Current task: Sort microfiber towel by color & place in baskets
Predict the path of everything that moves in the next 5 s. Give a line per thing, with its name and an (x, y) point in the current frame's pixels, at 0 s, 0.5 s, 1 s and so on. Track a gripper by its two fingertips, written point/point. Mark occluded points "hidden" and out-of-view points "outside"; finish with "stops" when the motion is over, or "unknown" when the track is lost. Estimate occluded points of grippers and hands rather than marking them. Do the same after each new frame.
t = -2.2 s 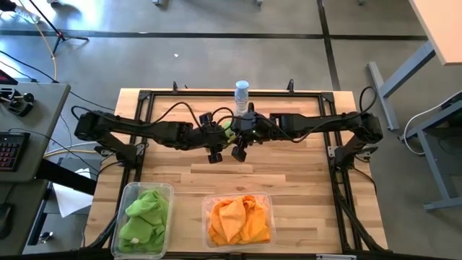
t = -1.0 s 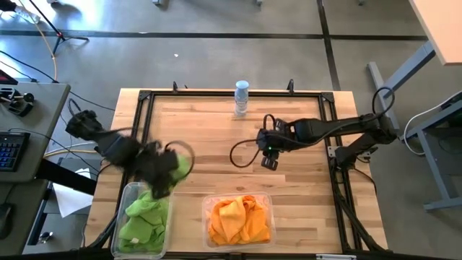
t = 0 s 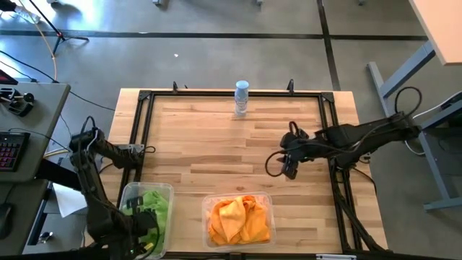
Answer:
green microfiber towel: (147, 224) (147, 222) (148, 219) stops
robot's left gripper: (149, 225)/(149, 225) (154, 222)/(154, 223) (156, 220)/(156, 222) (157, 210)/(158, 218) (152, 212)/(152, 222) (150, 207)/(150, 218) (144, 201)/(144, 217) (143, 203)/(141, 220) (146, 195)/(145, 212) (151, 201)/(148, 218) (159, 211)/(158, 226)

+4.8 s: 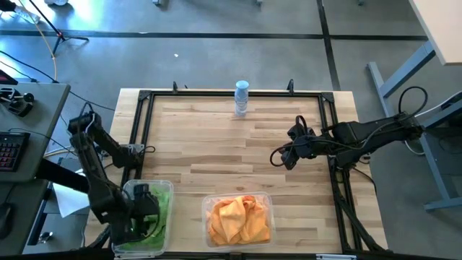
robot's left gripper: (155, 205)/(154, 221) (160, 214)/(158, 229) (155, 210)/(152, 227) (164, 198)/(159, 215) (169, 192)/(164, 209) (172, 189)/(166, 207) (172, 189)/(166, 206) (171, 189)/(166, 207) (171, 190)/(166, 207) (173, 192)/(167, 209) (192, 185)/(187, 201)
robot's right gripper: (279, 152)/(283, 147) (279, 152)/(283, 147) (279, 152)/(283, 147) (269, 157)/(272, 154) (254, 182)/(254, 182) (236, 216)/(236, 216) (238, 227)/(238, 227) (237, 227)/(237, 227) (234, 225)/(240, 222) (242, 223)/(249, 217) (247, 206)/(247, 206)

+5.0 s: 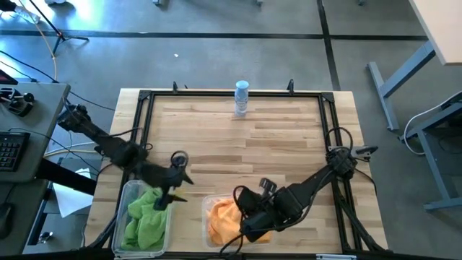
robot's left gripper: (192, 185)/(187, 201) (208, 153)/(205, 168) (193, 132)/(195, 146) (187, 138)/(186, 152) (180, 139)/(179, 153) (181, 144)/(179, 159) stops
robot's right gripper: (247, 206)/(247, 206) (262, 179)/(262, 179) (278, 162)/(278, 162) (284, 149)/(284, 149) (284, 150)/(284, 150) (284, 150)/(284, 150) (284, 150)/(284, 150) (284, 150)/(284, 150) (279, 150)/(279, 150) (283, 146)/(283, 146) (289, 146)/(289, 146)

